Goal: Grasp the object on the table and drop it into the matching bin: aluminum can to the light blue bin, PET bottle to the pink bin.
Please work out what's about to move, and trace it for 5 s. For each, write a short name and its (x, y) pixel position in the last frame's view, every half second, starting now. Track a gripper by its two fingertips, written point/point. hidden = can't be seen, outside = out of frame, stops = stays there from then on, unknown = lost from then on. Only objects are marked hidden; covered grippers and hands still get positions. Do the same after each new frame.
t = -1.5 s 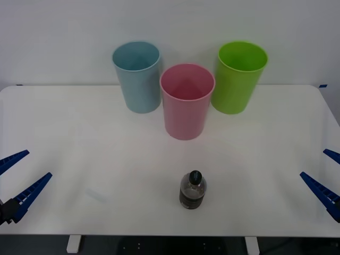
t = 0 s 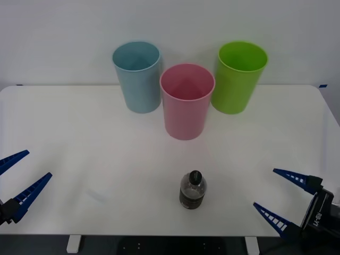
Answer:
PET bottle with black cap: (193, 191) (193, 191) (193, 191) (193, 191) (193, 191) (193, 191) (193, 191) (194, 191) (198, 186) (209, 173) (223, 150)
right gripper: (274, 170)/(254, 203) (252, 171)/(235, 204) (231, 171)/(216, 204) (217, 173)/(202, 206) (207, 174)/(191, 208) (197, 175)/(181, 209) (191, 176)/(177, 204) (188, 180)/(180, 199) (191, 181)/(184, 193) (200, 169)/(193, 180) (212, 148)/(204, 158)

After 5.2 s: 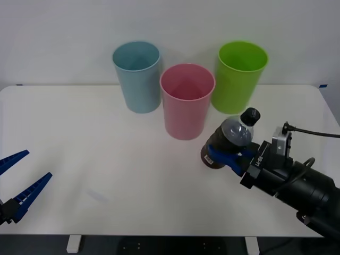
PET bottle with black cap: (229, 140) (236, 106) (237, 75) (221, 57) (202, 57) (195, 75) (187, 92) (185, 96) (183, 99) (185, 101) (187, 105)
right gripper: (217, 139)/(209, 147) (223, 107)/(214, 115) (224, 78)/(215, 86) (210, 61)/(202, 69) (196, 54)/(187, 65) (194, 51)/(179, 66) (192, 47)/(171, 67) (207, 53)/(184, 76) (225, 60)/(201, 86) (248, 80)/(225, 110) (272, 108)/(251, 142)

